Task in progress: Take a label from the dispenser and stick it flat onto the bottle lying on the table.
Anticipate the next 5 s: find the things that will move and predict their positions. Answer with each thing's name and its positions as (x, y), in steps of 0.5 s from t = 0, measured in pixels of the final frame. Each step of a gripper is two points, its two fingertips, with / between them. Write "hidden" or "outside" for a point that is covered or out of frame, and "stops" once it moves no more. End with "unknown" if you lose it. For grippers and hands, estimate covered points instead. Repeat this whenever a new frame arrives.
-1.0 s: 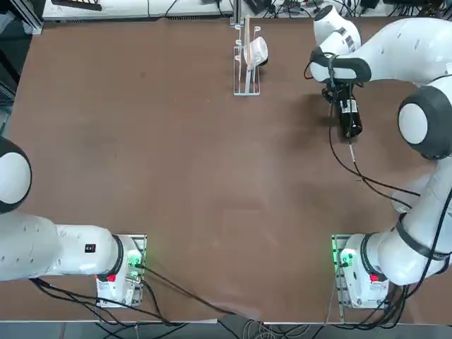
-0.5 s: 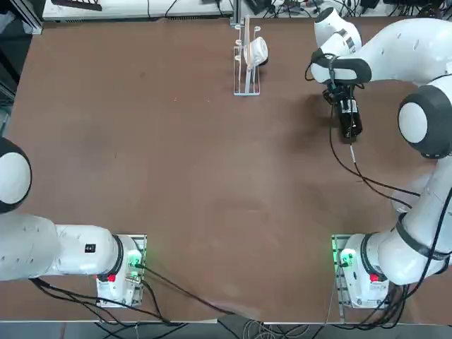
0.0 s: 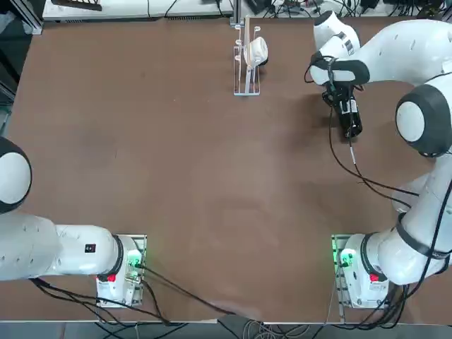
right gripper: (343, 111)/(345, 110) (341, 113)/(344, 112) (340, 114)/(343, 114) (339, 115)/(343, 114) (338, 117)/(342, 115) (337, 109)/(341, 108) (337, 96)/(343, 94) (345, 86)/(352, 83) (352, 75)/(361, 71) (347, 59)/(369, 52) (359, 47)/(383, 40)

